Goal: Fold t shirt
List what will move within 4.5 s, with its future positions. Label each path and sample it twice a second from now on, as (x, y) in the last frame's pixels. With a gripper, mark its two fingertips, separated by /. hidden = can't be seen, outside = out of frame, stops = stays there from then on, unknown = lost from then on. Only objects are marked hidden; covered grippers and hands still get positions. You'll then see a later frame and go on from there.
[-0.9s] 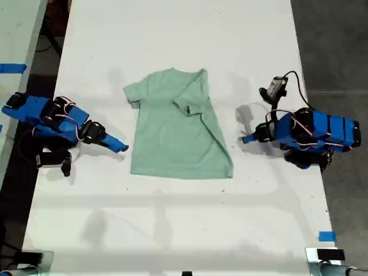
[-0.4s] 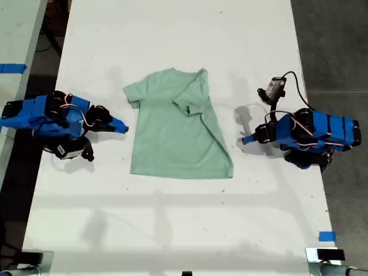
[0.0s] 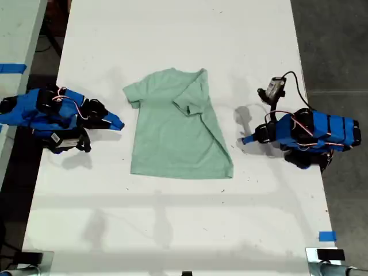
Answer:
robot's left gripper: (120, 129)/(120, 129) (123, 89)/(123, 89) (132, 89)/(142, 88) (128, 93)/(139, 91) (127, 97)/(130, 96) (127, 94)/(127, 94) (155, 83)/(156, 83) (173, 101)/(184, 102) (139, 89)/(146, 86) (121, 136)/(121, 136)

